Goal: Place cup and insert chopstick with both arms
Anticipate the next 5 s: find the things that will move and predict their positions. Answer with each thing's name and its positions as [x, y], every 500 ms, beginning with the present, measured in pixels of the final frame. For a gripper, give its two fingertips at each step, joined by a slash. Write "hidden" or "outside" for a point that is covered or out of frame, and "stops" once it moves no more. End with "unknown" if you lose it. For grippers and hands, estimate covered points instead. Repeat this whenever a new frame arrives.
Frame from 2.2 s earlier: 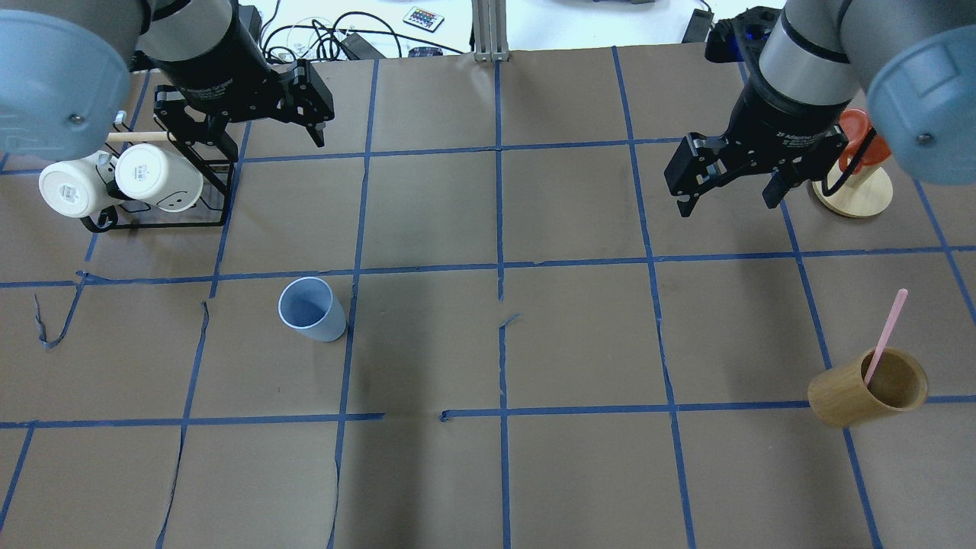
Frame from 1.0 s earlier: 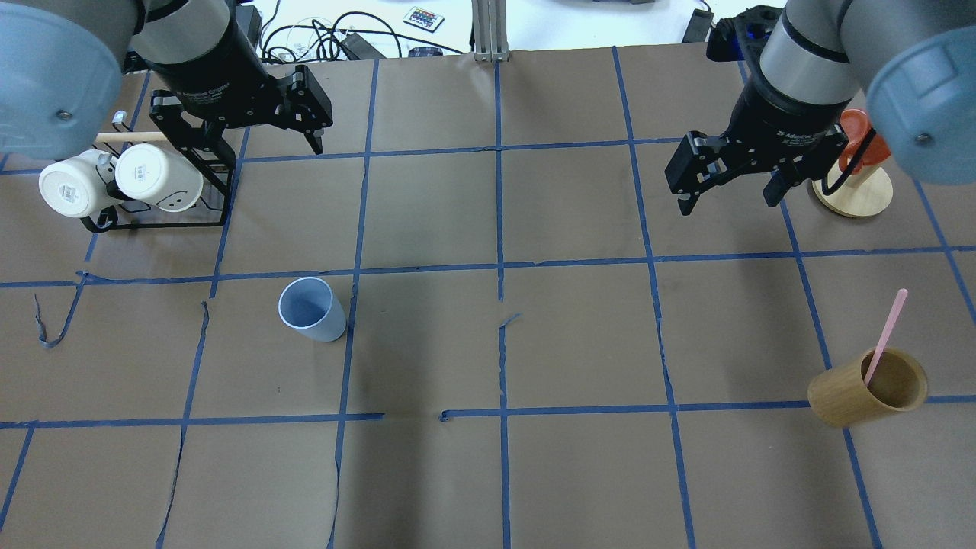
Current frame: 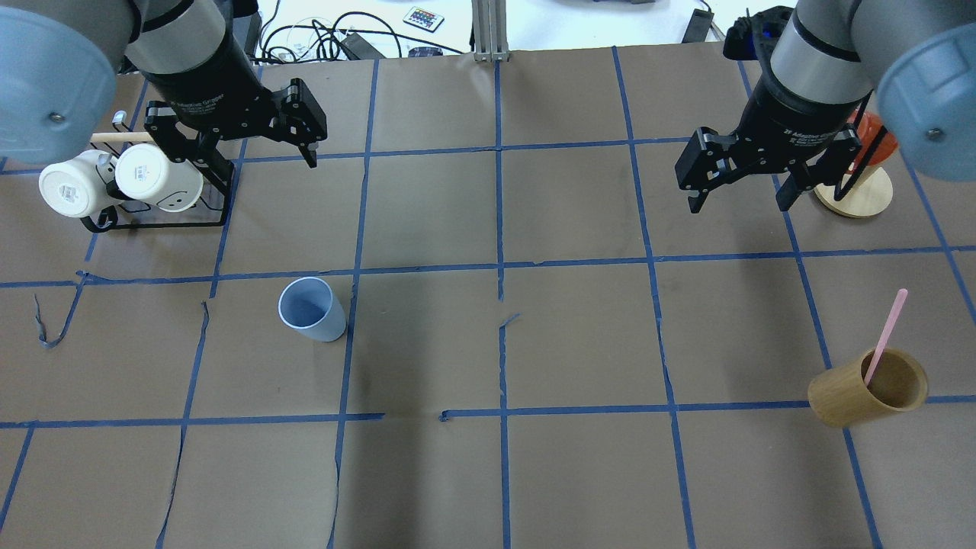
light blue cup: [313, 310] [313, 310] [313, 310] [313, 310] [314, 310] [354, 275] [426, 239] [500, 217] [514, 218] stops
robot's left gripper: [229, 175]/[309, 162] [199, 214]/[272, 210] [220, 278]/[281, 274] [235, 301]/[292, 296] [281, 304]/[303, 301] [299, 279]/[302, 279] [403, 239]/[406, 239] [476, 212]/[479, 211] [489, 223]/[491, 222] [472, 208]/[495, 200] [385, 176]/[445, 157]
robot's right gripper: [696, 205]/[777, 204] [716, 205]/[799, 206] [799, 221]/[882, 218] [843, 235]/[927, 227] [864, 280]/[947, 279] [864, 306]/[938, 307] [891, 326]/[922, 328] [889, 325]/[919, 327] [886, 315]/[907, 317] [876, 307]/[896, 309] [881, 307]/[896, 308]

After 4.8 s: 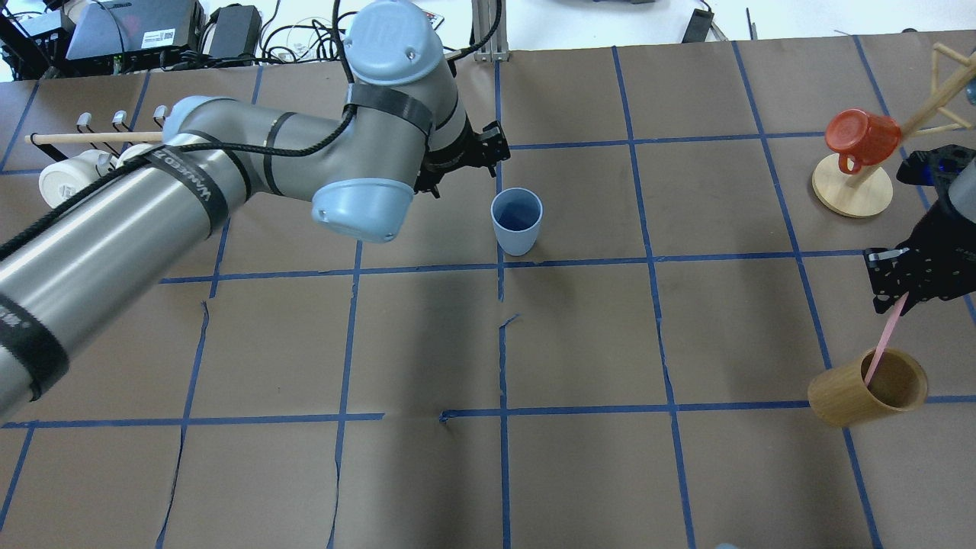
pink chopstick: [878, 349] [878, 349] [878, 349] [886, 347] [917, 329] [917, 244] [762, 160] [631, 124] [553, 126] [534, 141] [526, 174]
robot's left gripper: [438, 190]/[484, 172] [319, 164]/[386, 150] [238, 168]/[315, 158] [226, 171]/[305, 160] stops
robot's right gripper: [879, 306]/[897, 308] [880, 307]/[896, 309] [881, 310]/[895, 312] [896, 307]/[903, 308] [933, 274]/[941, 275] [948, 177]/[957, 177] [792, 91]/[800, 92] [631, 79]/[638, 80] [550, 90]/[556, 91] [542, 105]/[548, 106] [534, 121]/[540, 123]

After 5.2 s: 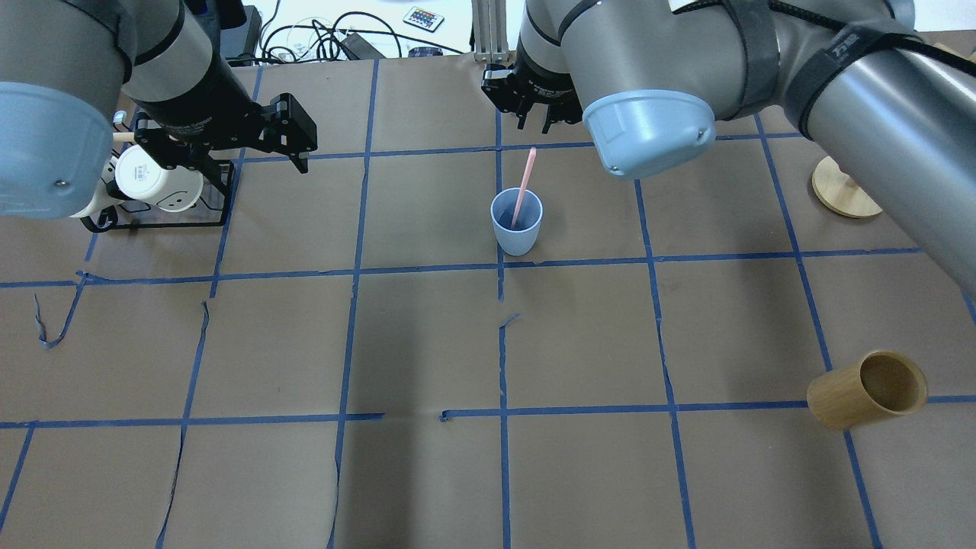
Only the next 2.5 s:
pink chopstick: [522, 195] [541, 203] stops
robot's right gripper: [529, 122]/[542, 124] [515, 105]/[581, 116] [569, 119]/[645, 126] [665, 143]/[749, 144] [717, 147]/[802, 142] [728, 178]/[814, 172]

